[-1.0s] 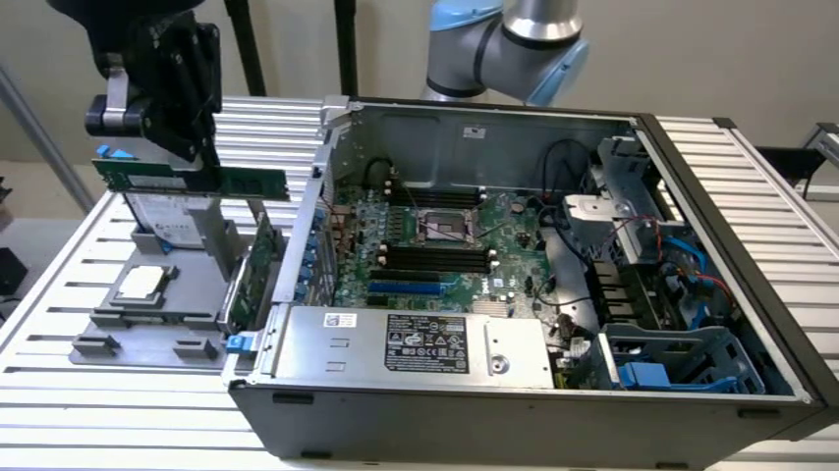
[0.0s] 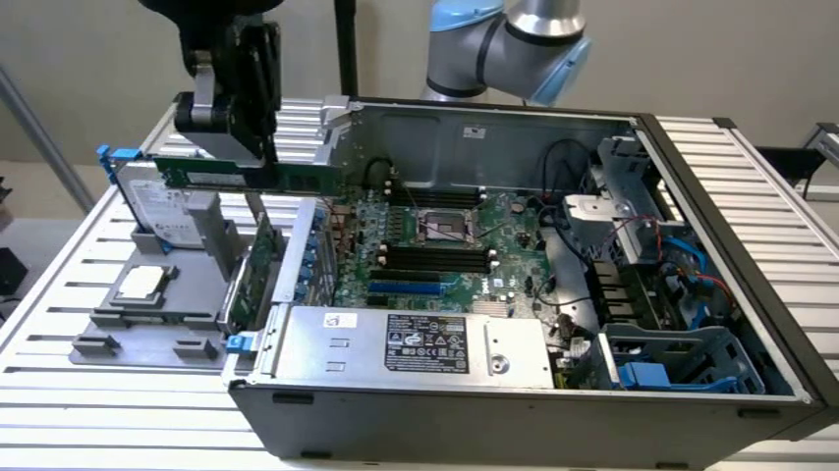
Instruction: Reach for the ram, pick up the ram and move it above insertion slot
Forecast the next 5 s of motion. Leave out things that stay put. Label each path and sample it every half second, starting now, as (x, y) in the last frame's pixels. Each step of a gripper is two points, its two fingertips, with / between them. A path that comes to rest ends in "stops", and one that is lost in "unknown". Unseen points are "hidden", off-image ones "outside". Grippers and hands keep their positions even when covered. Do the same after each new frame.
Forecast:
green RAM module: (250, 175) (270, 172) (291, 166) (312, 160) (338, 160) (364, 160) (386, 163) (404, 165) (419, 166) (431, 166) (442, 166)
gripper: (271, 176)/(270, 179) (290, 172)/(290, 175) (309, 166)/(308, 169) (328, 160)/(328, 163) (353, 157)/(353, 160) (379, 159)/(379, 162) (398, 163)/(398, 165) (416, 166)/(416, 169) (429, 167)/(429, 170) (438, 167)/(439, 170) (447, 166)/(448, 169)

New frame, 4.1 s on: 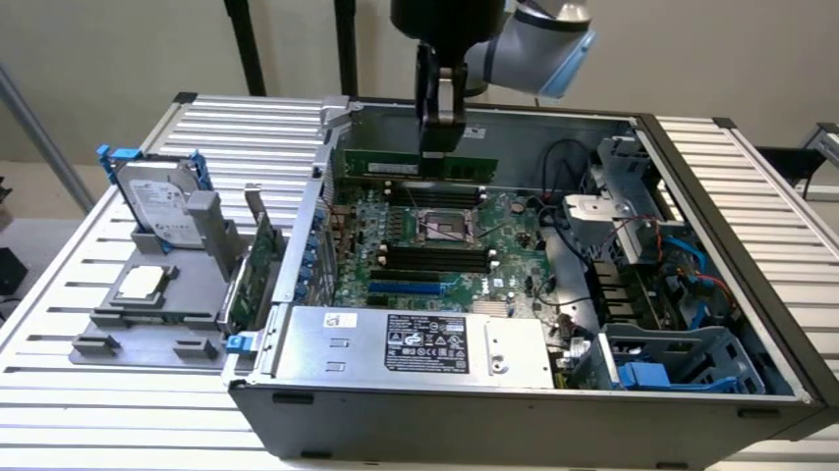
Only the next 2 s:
green RAM module: (422, 166) (433, 166) (445, 166) (456, 165) (467, 165)
gripper: (431, 167)/(431, 170) (440, 167)/(441, 170) (449, 166)/(450, 169) (462, 165)/(462, 167) (478, 165)/(478, 168)

